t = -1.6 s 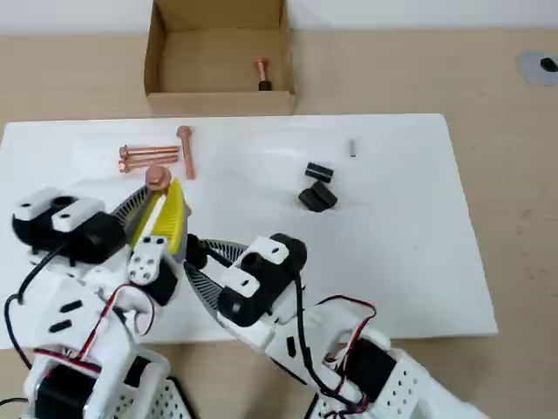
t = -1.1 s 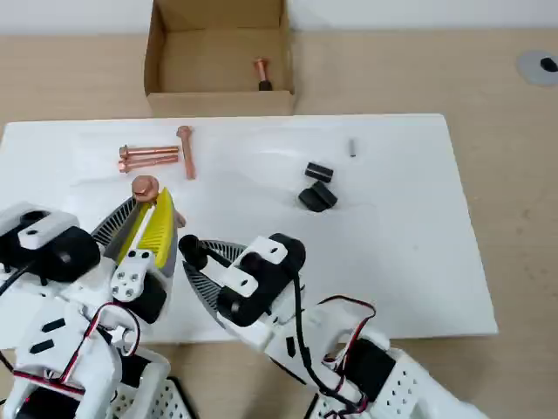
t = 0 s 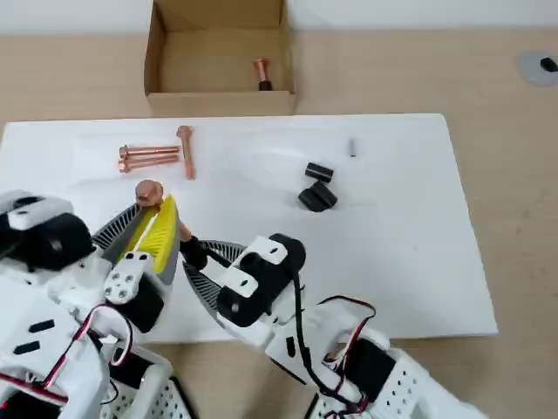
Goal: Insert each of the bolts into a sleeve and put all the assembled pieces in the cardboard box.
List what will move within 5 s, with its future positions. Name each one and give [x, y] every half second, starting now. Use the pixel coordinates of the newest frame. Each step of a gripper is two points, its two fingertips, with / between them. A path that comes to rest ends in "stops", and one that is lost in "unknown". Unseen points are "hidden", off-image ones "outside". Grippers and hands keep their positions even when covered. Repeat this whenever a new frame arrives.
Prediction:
copper bolt: [167, 213] [176, 218] [173, 215] [167, 208] [177, 210] [188, 222] [193, 240] [228, 201] [252, 119] [257, 31] hidden
black sleeve: [194, 252] [197, 252] [197, 249] [195, 246] [198, 246] [200, 245] [194, 244] [229, 206] [254, 126] [259, 40] hidden
left gripper: [145, 202]/[171, 195] [154, 206]/[180, 201] [154, 203]/[178, 199] [148, 197]/[170, 191] [159, 200]/[181, 195] [172, 210]/[197, 208] [177, 230]/[224, 233] [154, 240]/[195, 245] [130, 245]/[155, 248] [113, 242]/[119, 242] [106, 245]/[111, 246]
right gripper: [183, 262]/[202, 241] [187, 261]/[204, 239] [189, 258]/[205, 237] [187, 256]/[204, 237] [189, 257]/[206, 236] [192, 258]/[209, 233] [189, 254]/[205, 235] [220, 213]/[239, 197] [240, 133]/[261, 120] [243, 42]/[264, 33] [243, 43]/[263, 37]

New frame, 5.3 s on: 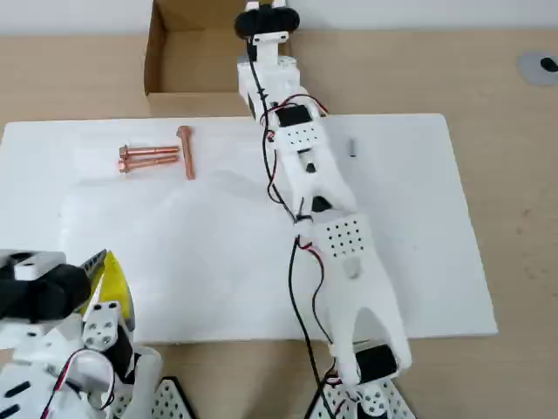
left gripper: [105, 251]/[110, 251] [106, 244]/[111, 245] [120, 210]/[132, 209] [146, 160]/[168, 158] [165, 141]/[193, 135] [171, 156]/[202, 148] [172, 153]/[202, 145] [167, 141]/[192, 134] [174, 139]/[192, 134] [177, 149]/[193, 146] [178, 146]/[192, 145]
right gripper: [245, 63]/[264, 58] [243, 72]/[275, 63] [270, 53]/[303, 44] [318, 27]/[339, 22] [353, 23]/[366, 20] [358, 77]/[370, 74] [355, 145]/[367, 140] [357, 179]/[369, 170] [362, 206]/[373, 193] stops

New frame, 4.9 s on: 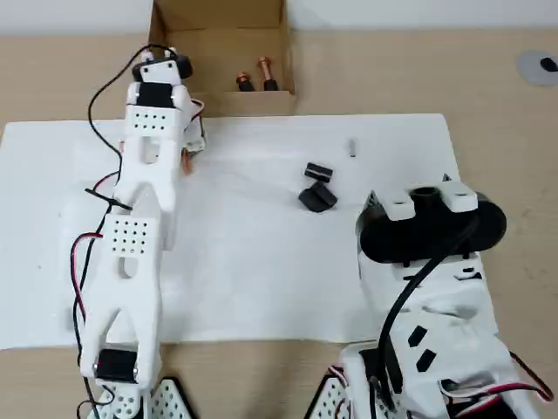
copper bolt: [184, 148] [185, 123] [185, 98] [176, 92] [130, 158] [108, 196] [100, 206] [95, 212] stops
left gripper: [178, 150]/[192, 148] [178, 131]/[195, 129] [178, 113]/[198, 110] [170, 112]/[191, 109] [124, 181]/[144, 180] [104, 216]/[124, 214] [98, 226]/[118, 224] [93, 232]/[114, 230] stops
right gripper: [362, 207]/[373, 194] [354, 199]/[382, 184] [346, 191]/[390, 174] [338, 182]/[391, 162] [325, 167]/[365, 143] [316, 175]/[345, 151] [314, 179]/[338, 156] [314, 181]/[333, 160] [314, 183]/[329, 164] [315, 182]/[325, 167] [315, 174]/[326, 159]

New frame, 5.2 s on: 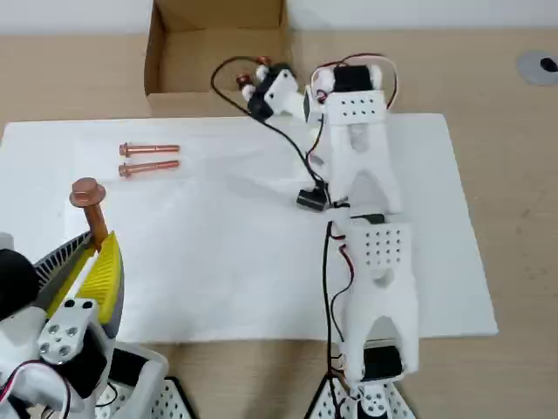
copper bolt: [92, 215] [92, 215] [92, 215] [90, 214] [84, 213] [71, 198] [100, 155] [134, 136] [144, 165] [150, 194] [157, 221]
black sleeve: hidden hidden hidden hidden [314, 201] [222, 244] [196, 255] [195, 255] [199, 251] [208, 241] [219, 228]
left gripper: [92, 234]/[112, 232] [92, 234]/[112, 232] [92, 234]/[112, 232] [89, 233]/[110, 231] [81, 230]/[104, 228] [71, 214]/[95, 211] [104, 176]/[126, 174] [140, 158]/[157, 153] [146, 186]/[162, 182] [145, 209]/[166, 203] [143, 227]/[171, 219]
right gripper: [315, 170]/[327, 155] [314, 113]/[331, 98] [302, 145]/[323, 125] [297, 179]/[319, 157] [303, 216]/[323, 196] [213, 256]/[233, 233] [185, 265]/[206, 242] [185, 265]/[205, 242] [188, 261]/[209, 238] [198, 250]/[219, 227] [208, 237]/[230, 216]

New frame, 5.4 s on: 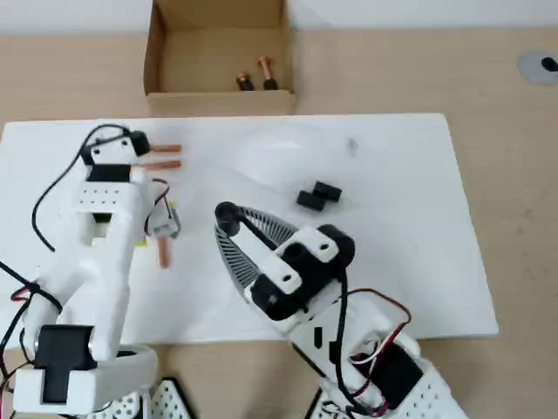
copper bolt: [162, 242] [173, 240] [173, 240] [173, 240] [174, 239] [176, 224] [160, 188] [156, 180] [183, 211] [187, 213] [194, 207]
black sleeve: [228, 218] [228, 218] [228, 218] [228, 218] [228, 218] [228, 218] [224, 221] [217, 229] [214, 234] stops
left gripper: [142, 242]/[174, 232] [146, 218]/[181, 208] [162, 227]/[196, 220] [162, 231]/[194, 224] [164, 227]/[189, 221] [168, 210]/[185, 207] [146, 172]/[166, 168] [131, 161]/[156, 156] [155, 192]/[184, 188] [163, 191]/[191, 189] [174, 183]/[200, 182]
right gripper: [216, 226]/[239, 207] [216, 226]/[239, 207] [216, 226]/[239, 207] [216, 226]/[239, 207] [216, 226]/[239, 207] [216, 226]/[239, 207] [213, 230]/[235, 210] [205, 238]/[228, 218] [201, 243]/[224, 223] stops

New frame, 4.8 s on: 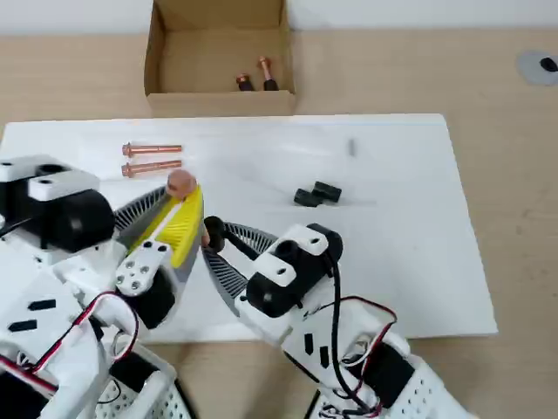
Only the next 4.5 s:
copper bolt: [193, 211] [197, 202] [205, 203] [212, 204] [214, 219] [222, 224] [242, 140] [245, 54] hidden hidden
black sleeve: [214, 234] [214, 234] [213, 235] [213, 235] [212, 237] [222, 230] [242, 149] [242, 54] [241, 22] [244, 45]
left gripper: [173, 186]/[198, 185] [177, 178]/[203, 177] [185, 195]/[212, 197] [194, 212]/[220, 217] [180, 218]/[211, 224] [160, 215]/[196, 221] [142, 204]/[161, 207] [94, 207]/[101, 207] [69, 233]/[75, 234] [67, 243]/[72, 244]
right gripper: [201, 243]/[224, 223] [202, 244]/[224, 223] [202, 244]/[224, 223] [202, 244]/[224, 224] [201, 246]/[224, 225] [210, 236]/[234, 217] [228, 150]/[253, 137] [227, 56]/[253, 46] [228, 26]/[252, 18] [235, 52]/[255, 45]

